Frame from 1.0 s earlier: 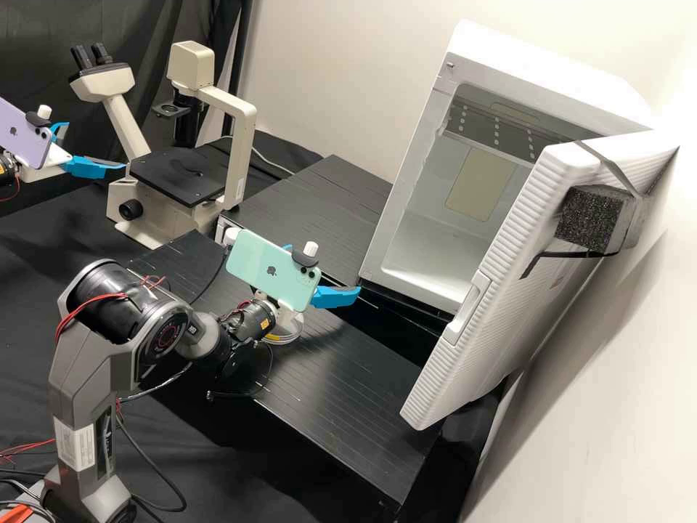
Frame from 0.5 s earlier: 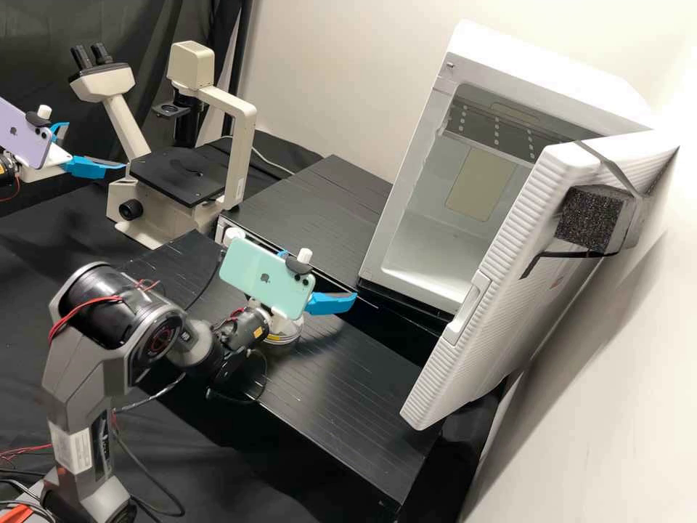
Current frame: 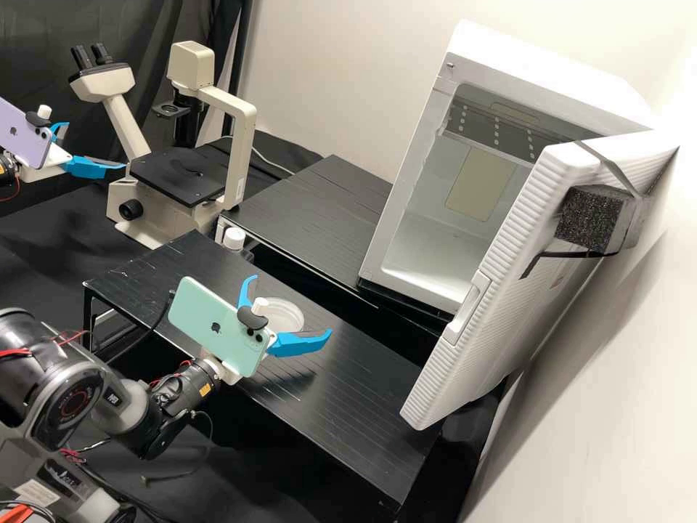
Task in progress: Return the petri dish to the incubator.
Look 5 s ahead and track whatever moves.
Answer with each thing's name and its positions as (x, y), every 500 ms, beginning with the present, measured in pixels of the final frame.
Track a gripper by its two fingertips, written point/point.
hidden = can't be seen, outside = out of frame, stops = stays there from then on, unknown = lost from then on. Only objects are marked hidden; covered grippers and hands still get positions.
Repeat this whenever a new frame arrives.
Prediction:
clear petri dish: (277, 320) (277, 320) (277, 320) (277, 320) (275, 318) (275, 318) (348, 302) (411, 283) (433, 267) (448, 258) (451, 261)
robot's right gripper: (325, 335)/(252, 281) (318, 336)/(242, 289) (308, 342)/(234, 296) (299, 332)/(249, 301) (300, 333)/(250, 302) (303, 332)/(252, 301) (382, 349)/(336, 308) (449, 283)/(400, 247) (478, 268)/(432, 232) (474, 278)/(431, 246) (478, 280)/(435, 249)

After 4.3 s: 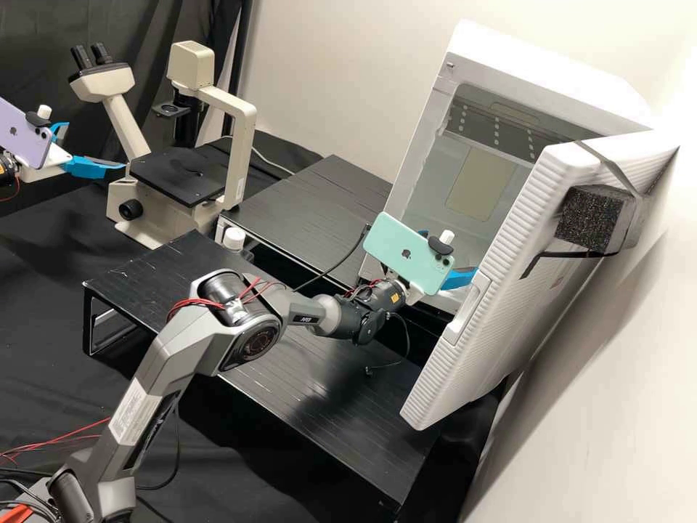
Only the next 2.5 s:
robot's right gripper: (473, 272)/(429, 238) (478, 279)/(434, 247) (482, 277)/(438, 246) (489, 288)/(427, 243) (477, 292)/(413, 244) (453, 292)/(380, 232)

